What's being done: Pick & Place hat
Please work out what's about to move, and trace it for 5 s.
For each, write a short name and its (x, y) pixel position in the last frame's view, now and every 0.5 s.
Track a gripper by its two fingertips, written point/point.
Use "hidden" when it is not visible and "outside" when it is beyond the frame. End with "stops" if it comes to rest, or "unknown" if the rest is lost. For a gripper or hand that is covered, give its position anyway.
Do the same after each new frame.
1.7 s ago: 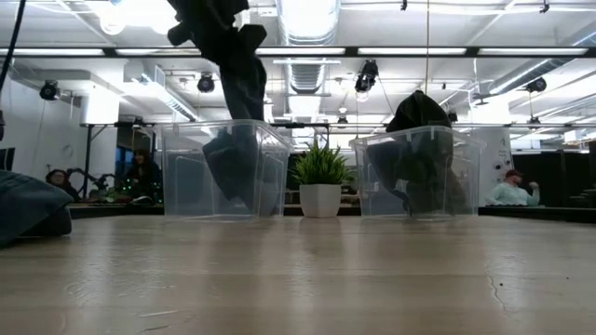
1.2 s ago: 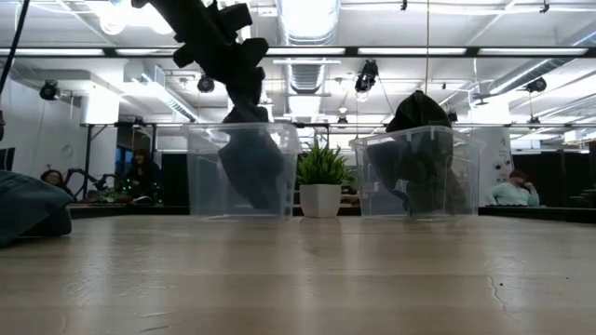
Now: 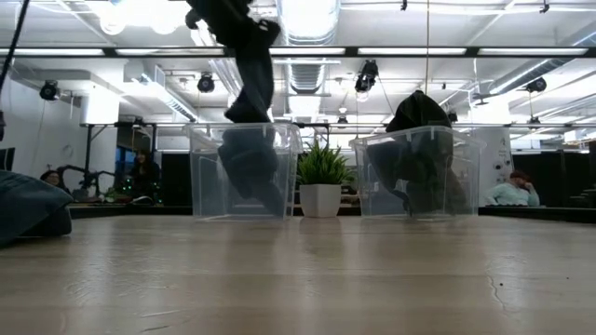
dark blue denim hat: (251, 138) (254, 144) (256, 150) (259, 152) (254, 156) (250, 154) stops
robot's left gripper: (248, 48)/(249, 48) (270, 67)/(270, 67) (260, 102)/(260, 102) (258, 106)/(258, 106) (244, 129)/(244, 128) (237, 119)/(237, 118) (224, 108)/(232, 99) (211, 74)/(224, 53) (196, 11)/outside outside (106, 15)/outside

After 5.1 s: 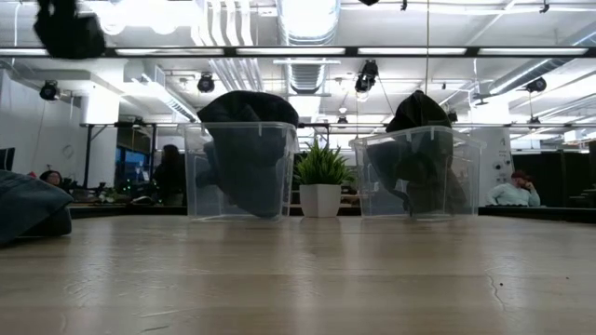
dark blue denim hat: (23, 207) (23, 207) (23, 207) (23, 209) (21, 222) (22, 223) (70, 98) (132, 15) hidden hidden hidden
robot's left gripper: (94, 38)/outside (23, 128)/(4, 93) (23, 149)/(11, 125) (41, 167)/(18, 153) (22, 209)/outside (16, 215)/(11, 213) (115, 134)/(114, 133) outside outside outside outside

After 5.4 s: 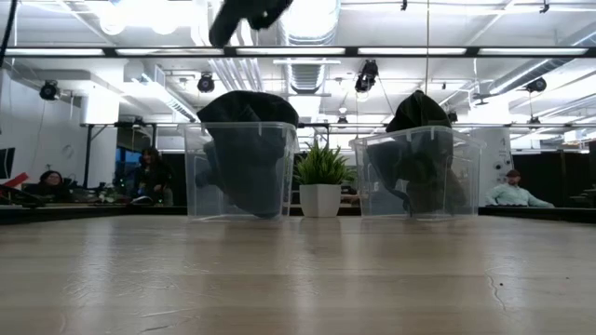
dark blue denim hat: (247, 152) (245, 158) (244, 165) (240, 171) (233, 174) (224, 177) (213, 179) (208, 181) (206, 181) (209, 180) (213, 180)
dark blue denim hat: (245, 11) (244, 54) (243, 96) (241, 125) (237, 133) (229, 140) (218, 147) (212, 154) (210, 157) (217, 152) (223, 148)
clear plastic bin: (238, 170) (238, 170) (238, 170) (236, 170) (231, 170) (225, 169) (216, 168) (212, 167) (211, 167) (215, 166) (218, 166)
robot's left gripper: outside (241, 47)/(242, 47) (215, 85)/(217, 85) (214, 108)/(215, 108) (228, 111)/(229, 111) (233, 126)/(234, 127) (228, 141)/(229, 141) (222, 159)/(223, 160) (219, 178)/(221, 178) (227, 165)/(230, 165) (234, 139)/(246, 135)

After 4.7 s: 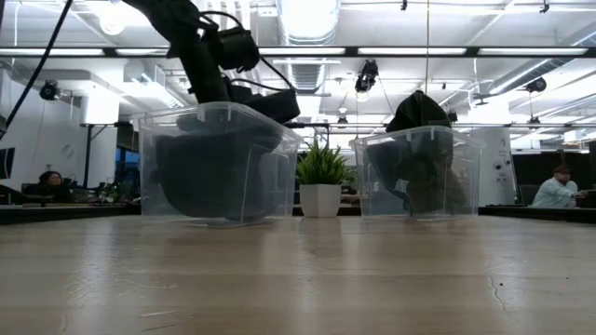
robot's left gripper: (233, 152)/(240, 150) (244, 119)/(255, 113) (262, 63)/(271, 52) (280, 19)/(284, 2) outside outside outside outside (145, 19)/(145, 19) (140, 20)/(140, 20) (133, 11)/(133, 11)
robot's right gripper: outside outside outside outside outside outside/(422, 5) outside outside outside stops

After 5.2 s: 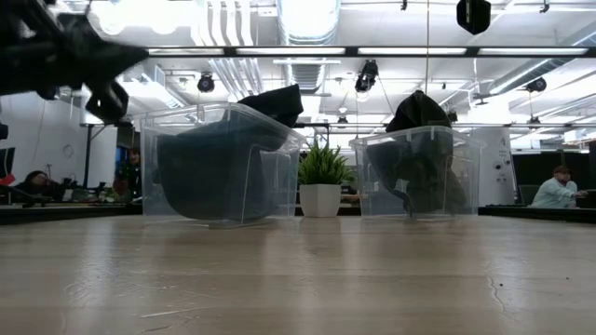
robot's left gripper: (141, 45)/(141, 45) (139, 82)/(139, 82) (139, 88)/(139, 88) stops
robot's right gripper: outside outside (457, 33)/(457, 33) outside (450, 19)/(450, 19) (467, 10)/(467, 10) outside outside (505, 26)/(505, 26) (498, 57)/(498, 57) (488, 79)/(488, 79)

